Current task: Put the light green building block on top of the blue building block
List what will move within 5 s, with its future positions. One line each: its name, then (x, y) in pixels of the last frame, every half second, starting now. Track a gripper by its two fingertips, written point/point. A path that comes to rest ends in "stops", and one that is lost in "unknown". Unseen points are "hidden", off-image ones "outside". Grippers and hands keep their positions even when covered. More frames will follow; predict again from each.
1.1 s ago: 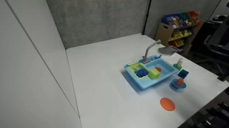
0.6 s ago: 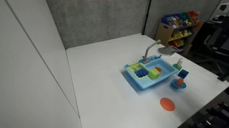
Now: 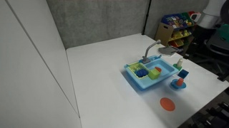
light green building block: (154, 74) (154, 74) (154, 74) (154, 74) (154, 74) (154, 74) (154, 74) (154, 73) (157, 70) (169, 68) (182, 65)
gripper: (190, 52)/(185, 59) (176, 59)/(169, 64) (172, 66)/(164, 71) (171, 67)/(163, 71) (168, 67)/(161, 72) (161, 68)/(153, 72) (159, 69)/(150, 73) (157, 73)/(151, 75) (158, 68)/(153, 70) (170, 63)/(165, 64) (187, 61)/(181, 62)

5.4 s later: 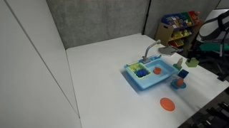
light green building block: (192, 63) (193, 63) (192, 64) (191, 66) (190, 67) (188, 68) (185, 69) stops
gripper: (195, 63)/(189, 62) (196, 63)/(189, 62) (197, 64)/(189, 64) (195, 67)/(188, 66) (193, 68)/(186, 66) (191, 68)/(184, 67) (189, 69)/(182, 68) (192, 66)/(180, 64) (192, 64)/(180, 64) (191, 61)/(179, 62) (193, 54)/(180, 56)

